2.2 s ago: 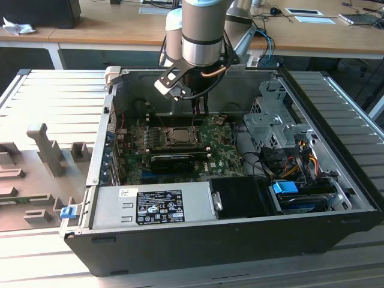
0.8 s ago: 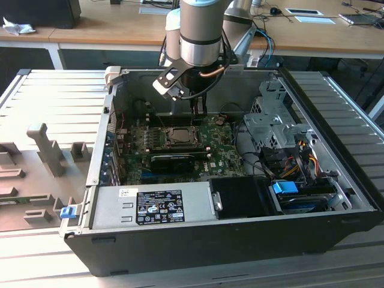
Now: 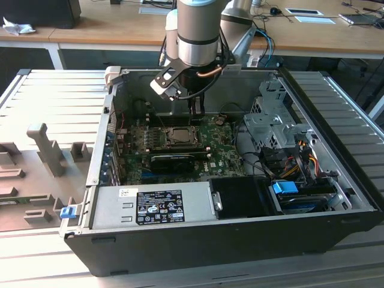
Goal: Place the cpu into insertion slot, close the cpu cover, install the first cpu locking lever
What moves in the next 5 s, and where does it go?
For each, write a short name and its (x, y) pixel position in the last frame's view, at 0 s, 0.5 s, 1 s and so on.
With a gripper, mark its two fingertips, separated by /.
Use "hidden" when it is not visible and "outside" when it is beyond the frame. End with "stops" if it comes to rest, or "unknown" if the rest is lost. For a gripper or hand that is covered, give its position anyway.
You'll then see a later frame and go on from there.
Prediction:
gripper: (196, 132)/(196, 131) (194, 132)/(194, 132) (192, 132)/(192, 132) (190, 132)/(190, 132) (189, 132)/(189, 131) (189, 129)/(189, 129) (189, 126)/(189, 125) (189, 121)/(189, 121) (189, 118)/(189, 118) stops

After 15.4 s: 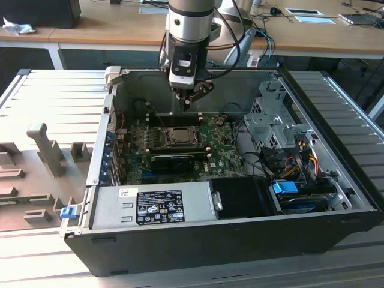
gripper: (185, 117)/(185, 117) (181, 117)/(181, 117) (180, 118)/(180, 118) stops

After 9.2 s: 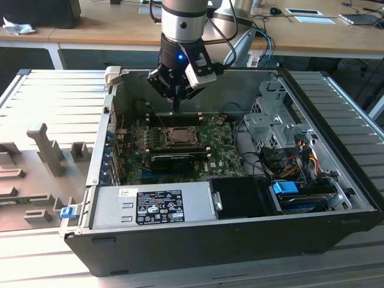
gripper: (177, 119)/(177, 119) (174, 119)/(174, 119) (173, 120)/(173, 120) (173, 120)/(173, 120) (172, 121)/(172, 121) (170, 122)/(170, 122) (170, 122)/(169, 122) (168, 123)/(168, 123) (164, 125)/(164, 125) (159, 126)/(159, 126) (155, 128)/(155, 128)

